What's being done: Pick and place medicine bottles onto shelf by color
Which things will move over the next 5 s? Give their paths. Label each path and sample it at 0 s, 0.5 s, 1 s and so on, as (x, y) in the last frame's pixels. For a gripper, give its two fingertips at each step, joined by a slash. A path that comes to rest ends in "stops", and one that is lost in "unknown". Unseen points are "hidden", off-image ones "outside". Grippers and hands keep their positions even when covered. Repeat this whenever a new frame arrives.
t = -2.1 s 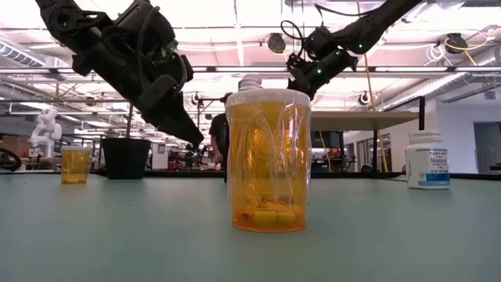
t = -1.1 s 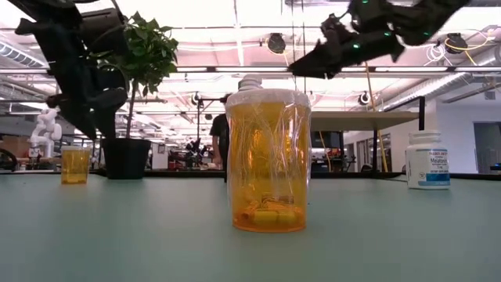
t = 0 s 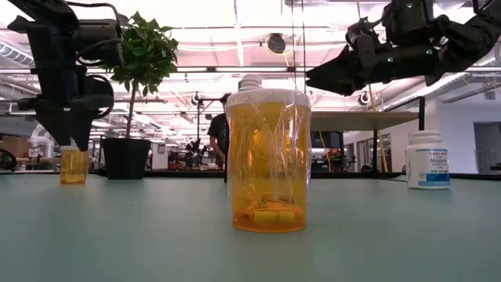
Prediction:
small amber pill bottle: (74, 165) (75, 165) (77, 165) (77, 165) (78, 165) (78, 165) (89, 154) (117, 127) (165, 90) (240, 49) (287, 50)
robot's left gripper: (68, 150)/(83, 152) (69, 150)/(86, 152) (74, 150)/(89, 151) (72, 149)/(91, 152) (69, 155)/(85, 157) (72, 155)/(89, 156) (73, 155)/(86, 156) (99, 128)/(109, 123) (168, 74)/(173, 64) (239, 44)/(245, 34) (284, 49)/(290, 45)
robot's right gripper: (305, 74)/(306, 83) (305, 74)/(306, 83) (305, 74)/(306, 83) (305, 72)/(305, 82) (306, 73)/(305, 83) (306, 76)/(306, 85) (307, 67)/(304, 78) (314, 79)/(307, 90) (327, 95)/(319, 106) (339, 118)/(332, 127) (352, 136)/(346, 144)

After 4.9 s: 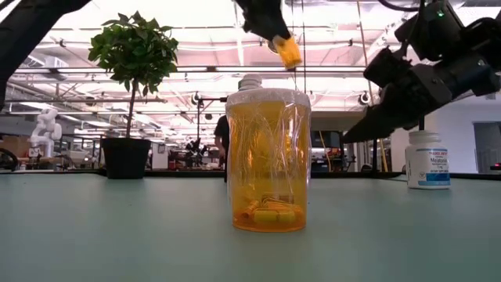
robot's left gripper: (282, 44)/(288, 38) (279, 87)/(285, 86) (275, 94)/(282, 92) (276, 93)/(283, 91) (275, 93)/(285, 90) (272, 51)/(281, 49) (244, 42)/(250, 39) (211, 66)/(217, 63) (205, 82)/(211, 80) (204, 84)/(210, 82) (202, 99)/(208, 98)
robot's right gripper: (349, 133)/(343, 141) (352, 134)/(346, 143) (352, 134)/(346, 143) (352, 132)/(345, 142) (350, 128)/(343, 138) (320, 91)/(316, 100) (287, 87)/(291, 88) (269, 104)/(271, 103) (272, 105)/(273, 105) (274, 98)/(275, 98) (274, 58)/(275, 57)

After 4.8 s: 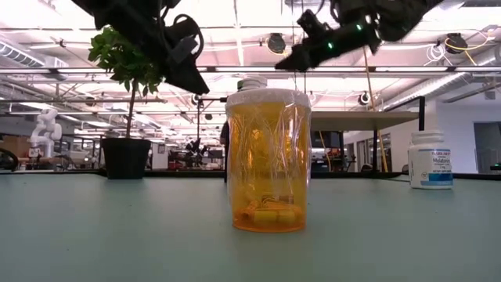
robot's left gripper: (204, 94)/(210, 92) (202, 99)/(208, 98) (202, 99)/(208, 98) (202, 99)/(208, 98) (204, 96)/(210, 95) (218, 90)/(224, 90) (226, 99)/(231, 98) (231, 95)/(231, 95) (234, 99)/(235, 99) (235, 97)/(235, 97) (238, 104)/(238, 104)
robot's right gripper: (276, 67)/(277, 66) (276, 76)/(277, 76) (269, 94)/(269, 94) (265, 90)/(265, 90) (273, 62)/(273, 62) (305, 57)/(305, 58) (316, 59)/(316, 59) (317, 61)/(318, 61) (319, 64)/(319, 64) (317, 61)/(318, 61) (317, 60)/(317, 60)

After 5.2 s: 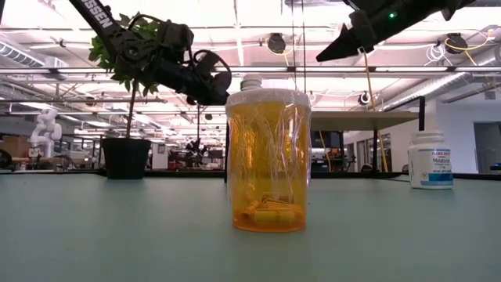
robot's left gripper: (239, 103)/(239, 103) (224, 87)/(227, 85) (201, 75)/(203, 72) (95, 65)/(86, 48) outside outside outside outside outside outside (145, 89)/(115, 115)
robot's right gripper: (317, 59)/(317, 59) (310, 64)/(310, 64) (302, 79)/(302, 83) (291, 78)/(288, 88) (264, 54)/(259, 76) (208, 55)/(211, 83) (204, 48)/(209, 78) (206, 57)/(211, 85) (207, 60)/(211, 87) (210, 65)/(218, 104) (215, 13)/(213, 80)

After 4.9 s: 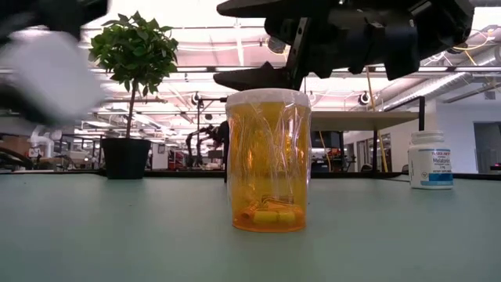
white bottle with teal label: (52, 77) (129, 87) (207, 96) (212, 92) (209, 93) (197, 97) (194, 104) (198, 105) (209, 104) (234, 113) (257, 103)
robot's left gripper: (107, 102)/(62, 130) (216, 84)/(198, 107) (226, 98)/(210, 119) (227, 100)/(214, 119) (220, 105)/(208, 124) (217, 109)/(211, 124) (212, 124)/(206, 135) (226, 118)/(221, 127) (228, 115)/(226, 122) (202, 116)/(204, 100) (210, 115)/(233, 89)
robot's right gripper: (214, 13)/(213, 78) (211, 48)/(214, 102) (215, 76)/(216, 116) (210, 87)/(215, 116) (209, 89)/(216, 120) (205, 83)/(219, 109) (212, 100)/(221, 100) (209, 88)/(217, 86) (214, 92)/(217, 87) (242, 121)/(242, 104) (273, 109)/(271, 89)

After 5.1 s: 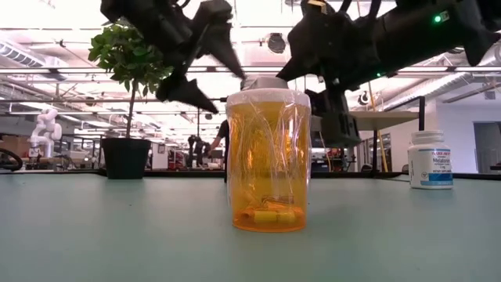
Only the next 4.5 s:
white bottle with teal label: (261, 100) (267, 89) (255, 77) (254, 79) (265, 80) (263, 92) (264, 88) (260, 86) (257, 84) (254, 82)
robot's left gripper: (218, 112)/(244, 81) (232, 101)/(260, 60) (242, 99)/(269, 55) (242, 101)/(267, 58) (217, 114)/(244, 78) (231, 112)/(259, 76) (231, 108)/(233, 85) (218, 101)/(206, 117) (222, 82)/(181, 116) (256, 57)/(271, 28)
robot's right gripper: (278, 107)/(275, 86) (281, 96)/(277, 74) (271, 84)/(267, 61) (269, 86)/(265, 63) (276, 88)/(276, 69) (274, 97)/(273, 77) (274, 99)/(280, 86) (260, 84)/(262, 96) (282, 82)/(275, 112) (274, 69)/(268, 98)

